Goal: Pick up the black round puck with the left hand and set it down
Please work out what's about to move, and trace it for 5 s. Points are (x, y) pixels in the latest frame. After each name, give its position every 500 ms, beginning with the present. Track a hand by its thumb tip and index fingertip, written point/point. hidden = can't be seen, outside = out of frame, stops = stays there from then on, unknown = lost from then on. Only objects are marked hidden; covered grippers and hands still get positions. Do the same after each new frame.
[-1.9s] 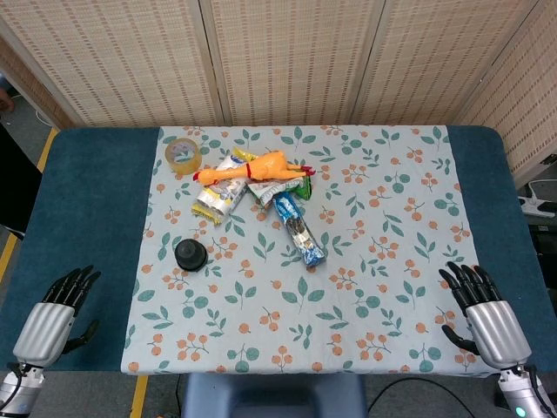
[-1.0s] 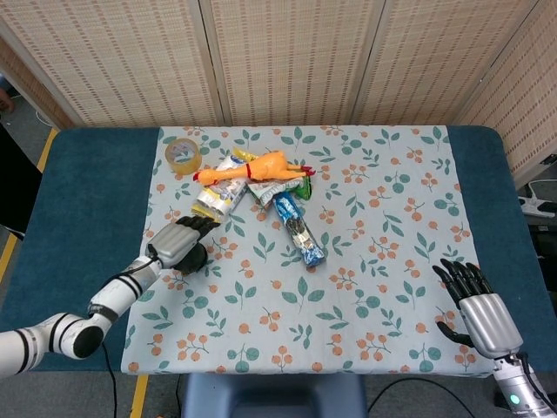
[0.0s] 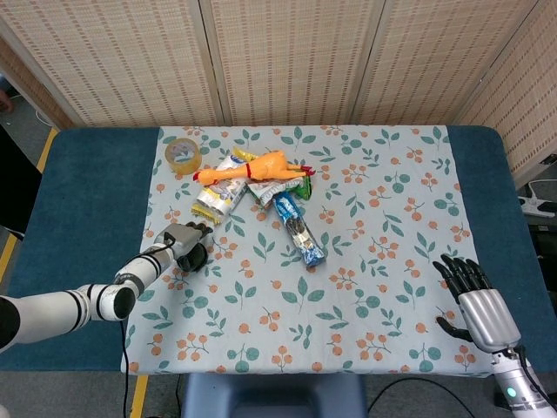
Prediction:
black round dice cup lid: (190, 254) (189, 254) (189, 254) (190, 256) (190, 260) (188, 259) (181, 255) (180, 257) (180, 258) (178, 267) (178, 273)
black round dice tray: (192, 257) (191, 256) (191, 256) (191, 258) (192, 261) (190, 261) (183, 257) (183, 260) (183, 260) (180, 269) (179, 275)
left robot hand: (188, 266)/(212, 230) (179, 273)/(203, 234) (179, 273)/(200, 238) (179, 276)/(201, 241) (178, 280)/(201, 244) (173, 279)/(198, 243) (167, 277)/(190, 239) (165, 279)/(189, 241) (165, 280)/(189, 241) (164, 287)/(187, 250) (164, 292)/(186, 256)
right robot hand: (437, 318)/(433, 262) (435, 319)/(430, 264) (436, 320)/(431, 264) (435, 321)/(429, 265) (433, 323)/(427, 267) (433, 324)/(426, 268) stops

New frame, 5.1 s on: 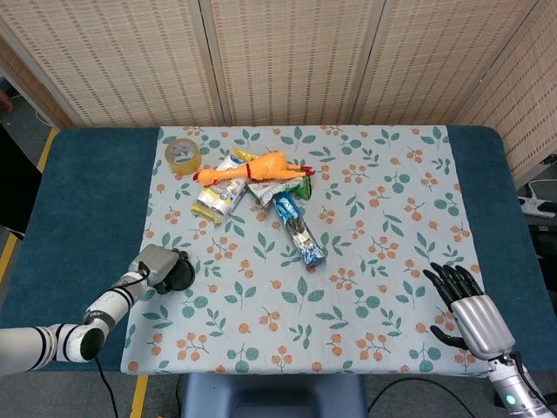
black round dice cup lid: (178, 273) (180, 275) (184, 279) (185, 276) (181, 277) (182, 274) (183, 273) (183, 270) (177, 259) (133, 254) (136, 258)
left robot hand: (164, 292)/(186, 256) (167, 296)/(195, 252) (169, 299)/(198, 255) (169, 296)/(200, 250) (164, 299)/(195, 253) (165, 296)/(194, 250) (167, 295)/(196, 250) (165, 290)/(189, 251) (158, 280)/(182, 241) (117, 273)/(133, 235) (123, 276)/(131, 231)

